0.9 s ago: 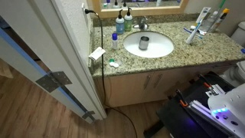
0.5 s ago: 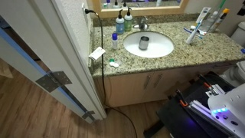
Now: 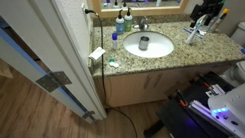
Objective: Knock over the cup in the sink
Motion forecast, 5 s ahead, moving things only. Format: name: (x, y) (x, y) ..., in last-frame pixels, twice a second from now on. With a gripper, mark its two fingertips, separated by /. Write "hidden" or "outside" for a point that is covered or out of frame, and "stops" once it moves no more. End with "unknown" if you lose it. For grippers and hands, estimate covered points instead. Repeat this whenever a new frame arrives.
silver metal cup: (144, 43) (144, 43) (144, 43) (144, 43) (144, 43) (144, 43) (144, 43) (144, 43) (141, 43) (138, 44) (140, 46)
black robot gripper: (191, 26)/(205, 26) (187, 28)/(202, 26) (178, 29)/(191, 30) (168, 31)/(181, 34) (160, 32)/(171, 37) (156, 34)/(166, 39) (152, 36)/(161, 41) (151, 36)/(159, 42) (147, 40)/(155, 45) (148, 37)/(156, 43) (162, 30)/(171, 36)

